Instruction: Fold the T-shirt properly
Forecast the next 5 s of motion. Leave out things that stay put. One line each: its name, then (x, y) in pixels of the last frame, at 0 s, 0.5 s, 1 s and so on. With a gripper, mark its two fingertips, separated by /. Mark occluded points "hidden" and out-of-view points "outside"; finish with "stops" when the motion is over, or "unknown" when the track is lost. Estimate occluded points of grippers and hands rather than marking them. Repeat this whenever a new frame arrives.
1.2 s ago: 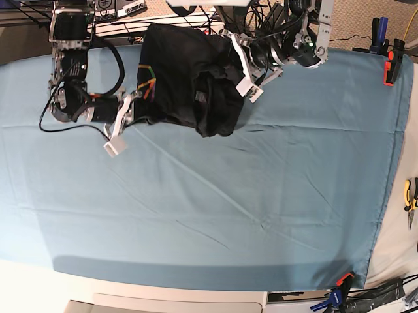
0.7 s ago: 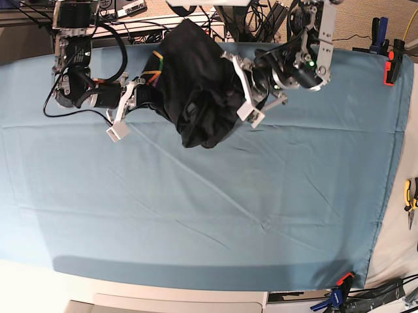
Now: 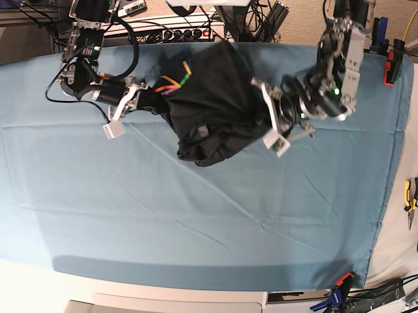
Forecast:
black T-shirt with rainbow print: (213, 105) (216, 117) (213, 117) (210, 117) stops
robot's left gripper: (258, 123)/(257, 122) (251, 149)/(249, 148) (249, 153)/(247, 152) (249, 152)/(248, 151) (251, 153)/(250, 152) (257, 157)/(248, 150) (260, 159)/(250, 150) (260, 159)/(251, 150) (260, 159)/(250, 151) (262, 159)/(252, 151) (305, 188)/(305, 188)
robot's right gripper: (170, 103)/(169, 103) (190, 93)/(188, 94) (190, 89)/(189, 89) (173, 87)/(171, 88) (170, 86)/(168, 86) (168, 98)/(167, 98) (168, 106)/(164, 106) (150, 128)/(137, 132) (180, 135)/(179, 136) (167, 158)/(167, 158) (120, 181)/(119, 181)

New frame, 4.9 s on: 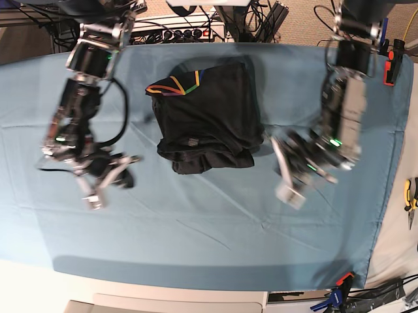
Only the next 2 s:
robot's left gripper: (280, 171)/(280, 171) (378, 158)/(378, 158) (362, 49)/(362, 48) outside outside
robot's right gripper: (137, 176)/(137, 176) (68, 123)/(68, 123) (66, 26)/(66, 26) outside outside

